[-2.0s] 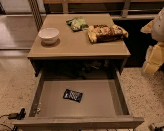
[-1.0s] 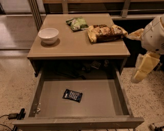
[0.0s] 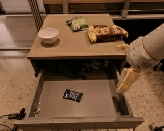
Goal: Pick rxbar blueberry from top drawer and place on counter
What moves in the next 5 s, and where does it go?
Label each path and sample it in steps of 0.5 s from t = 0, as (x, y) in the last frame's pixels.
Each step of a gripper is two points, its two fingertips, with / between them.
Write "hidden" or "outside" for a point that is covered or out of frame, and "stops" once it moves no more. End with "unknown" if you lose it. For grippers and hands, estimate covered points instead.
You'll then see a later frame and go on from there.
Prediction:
robot gripper with yellow fingers: (119, 91)/(116, 48) (106, 96)/(105, 56) (97, 99)/(101, 63) (93, 101)/(96, 66) (88, 103)/(92, 69) (83, 105)/(88, 72) (78, 105)/(83, 73) (76, 106)/(81, 76) (74, 105)/(81, 78) (71, 106)/(78, 80) (70, 109)/(77, 82)

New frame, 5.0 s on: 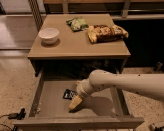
dark blue snack bar: (73, 96) (73, 96) (73, 96) (73, 95) (73, 95) (74, 94) (78, 89) (80, 82) (81, 76) (81, 60) (82, 51)
robot gripper with yellow fingers: (70, 109)/(77, 82) (70, 108)/(76, 86) (70, 105)/(75, 87) (70, 100)/(74, 88) (70, 99)/(74, 89) (72, 97)/(76, 87) (77, 92)/(80, 82) (78, 86)/(80, 76) (79, 80)/(80, 70) (79, 64)/(81, 54) (80, 55)/(83, 45)

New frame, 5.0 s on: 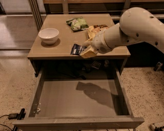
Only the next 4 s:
dark blue snack bar: (82, 51) (79, 46) (75, 42) (73, 41) (72, 42) (72, 42) (72, 41) (72, 42) (73, 46)
robot gripper with yellow fingers: (80, 55)/(83, 45) (78, 50)/(80, 40) (74, 46)/(77, 36) (71, 44)/(74, 35) (70, 45)/(74, 36) (70, 44)/(73, 36) (70, 44)/(73, 36) (71, 45)/(74, 33) (71, 51)/(78, 30)

